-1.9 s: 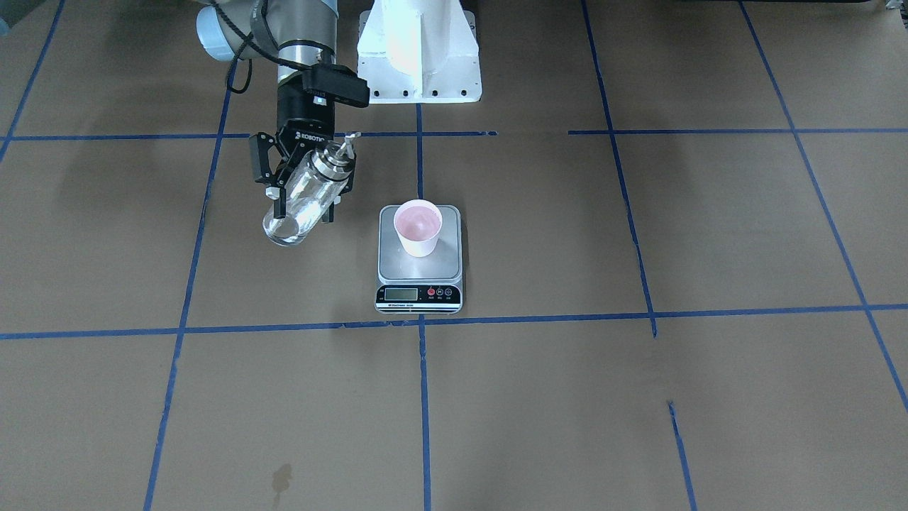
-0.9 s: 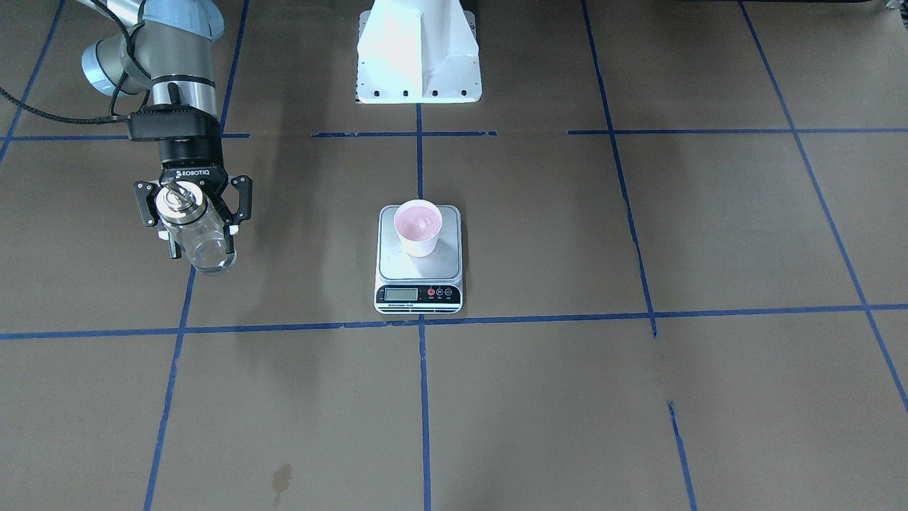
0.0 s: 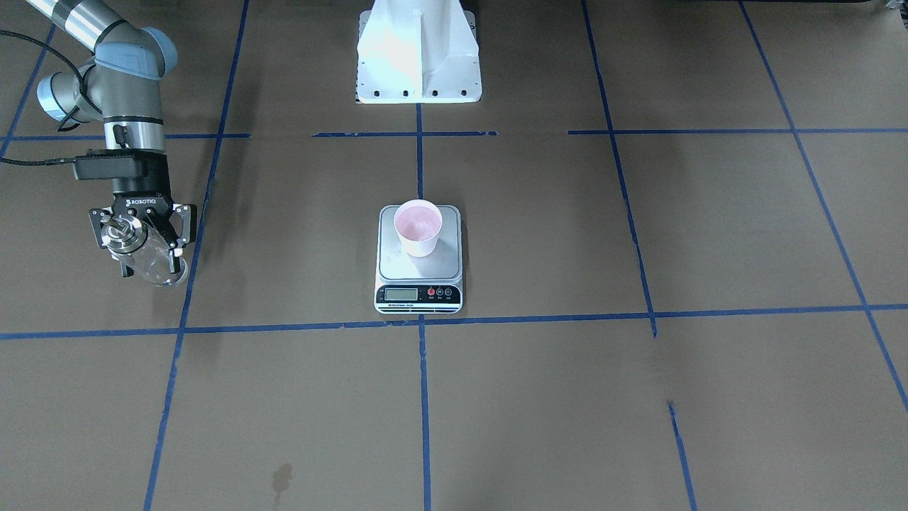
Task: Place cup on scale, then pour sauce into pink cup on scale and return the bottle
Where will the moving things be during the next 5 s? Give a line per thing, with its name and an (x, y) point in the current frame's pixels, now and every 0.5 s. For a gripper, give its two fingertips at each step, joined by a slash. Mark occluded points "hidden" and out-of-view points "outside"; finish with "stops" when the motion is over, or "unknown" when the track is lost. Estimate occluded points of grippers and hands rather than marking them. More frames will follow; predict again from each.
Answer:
clear glass bottle with metal spout: (146, 251) (149, 251) (152, 251) (156, 253) (159, 254) (160, 254) (161, 254) (163, 254) stops
robot's right gripper: (174, 273)/(133, 275) (174, 274)/(133, 276) (181, 272)/(140, 275) (187, 272)/(148, 274) (186, 273)/(148, 275) (188, 271)/(150, 274) (188, 270)/(146, 273) (189, 269)/(141, 271) (192, 265)/(136, 268) (195, 258)/(140, 262) (195, 238)/(140, 242)

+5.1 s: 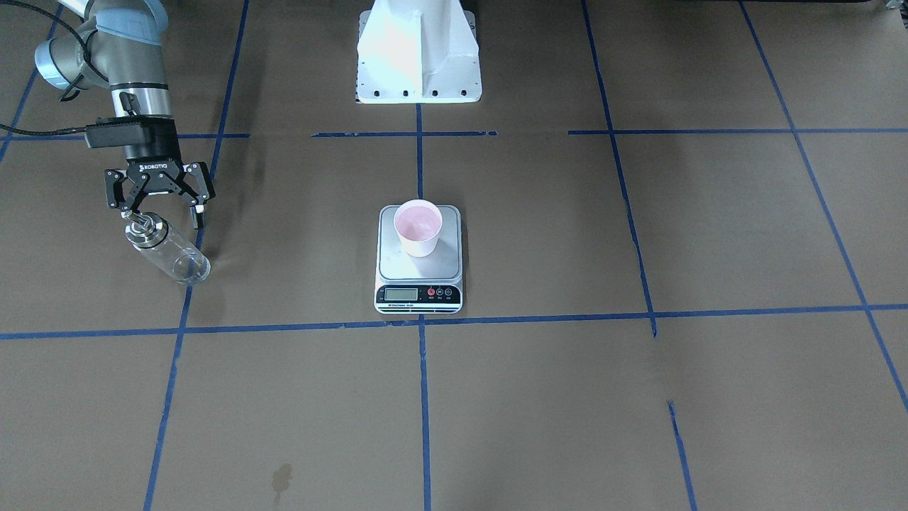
robot's right gripper: (197, 230)/(142, 235) (182, 195)/(126, 201) (178, 156)/(114, 159) (146, 149)/(79, 153) (62, 181)/outside outside outside outside outside outside outside

